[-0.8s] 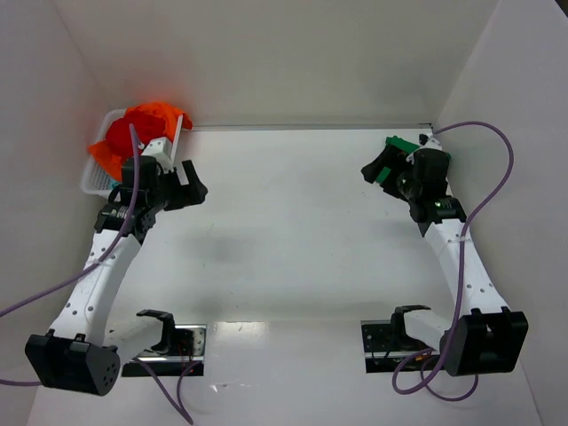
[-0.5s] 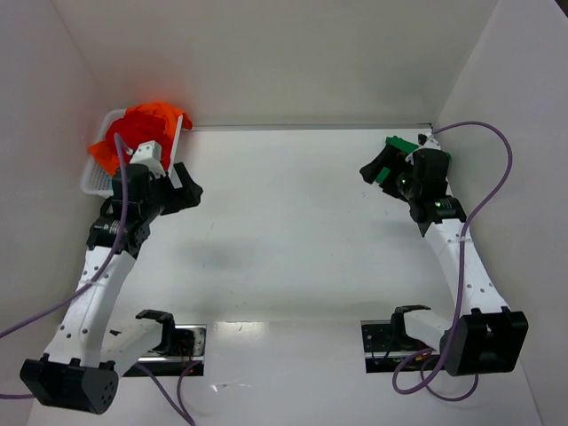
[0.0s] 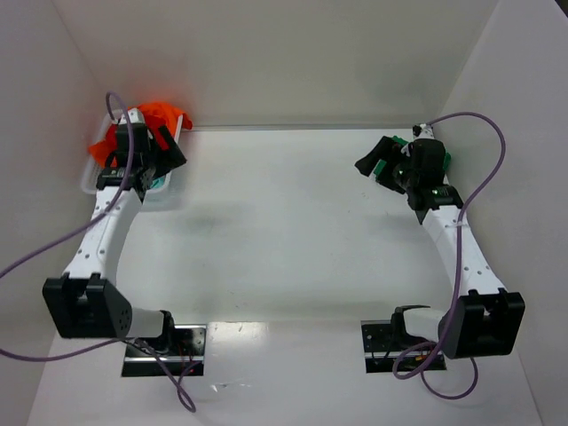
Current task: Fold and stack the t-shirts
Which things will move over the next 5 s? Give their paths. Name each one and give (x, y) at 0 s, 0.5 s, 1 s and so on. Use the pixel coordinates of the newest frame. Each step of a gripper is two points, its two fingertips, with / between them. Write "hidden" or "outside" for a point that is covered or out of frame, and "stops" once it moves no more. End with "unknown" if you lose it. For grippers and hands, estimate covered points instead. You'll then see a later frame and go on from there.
red t-shirt: (137, 136) (140, 142) (142, 146) (140, 144) (175, 121) (227, 150) (251, 180) (263, 173) (263, 173) (265, 170) (276, 168)
left gripper: (163, 126)/(186, 162) (157, 132)/(156, 152) (153, 134)/(141, 146) (149, 131)/(140, 140) (182, 99)/(179, 104) (230, 109)/(228, 114) (250, 139)/(248, 143) (255, 127)/(253, 131) (256, 124)/(254, 129) (256, 127)/(254, 131) (238, 129)/(236, 134)
right gripper: (357, 166)/(378, 181) (354, 153)/(376, 166) (353, 146)/(375, 159) (354, 140)/(376, 154) (333, 124)/(362, 140) (308, 135)/(342, 149) (275, 175)/(305, 187) (264, 183)/(289, 198) (273, 173)/(292, 190) (280, 168)/(289, 179) (329, 145)/(332, 151)

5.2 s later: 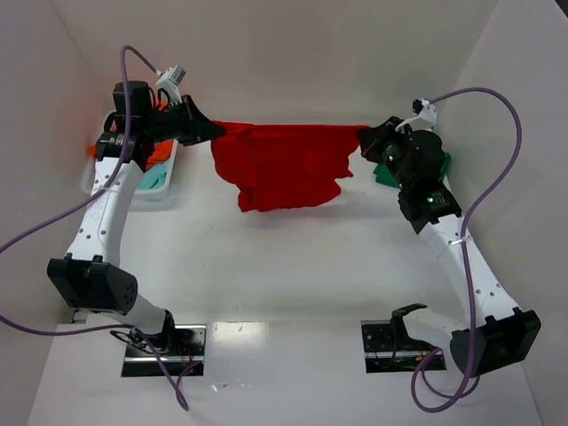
red t-shirt: (282, 163) (282, 167) (281, 165) (283, 145) (288, 153) (346, 202) (331, 206) (322, 205) (313, 204) (304, 203) (295, 203)
left gripper: (225, 130)/(224, 134) (223, 129)/(221, 133) (222, 128)/(220, 132) (215, 101)/(214, 105) (220, 109)/(218, 114) (274, 170)/(272, 174) (289, 199)/(287, 204) (290, 210)/(284, 212) (291, 219)/(279, 220) (292, 229)/(275, 228) (293, 239)/(271, 236)
right gripper: (358, 132)/(360, 138) (357, 127)/(359, 132) (357, 127)/(359, 132) (369, 103)/(371, 108) (381, 107)/(384, 112) (420, 146)/(421, 153) (392, 136)/(391, 148) (377, 145)/(380, 155) (362, 154)/(370, 164) (348, 164)/(360, 172) (334, 173)/(350, 180)

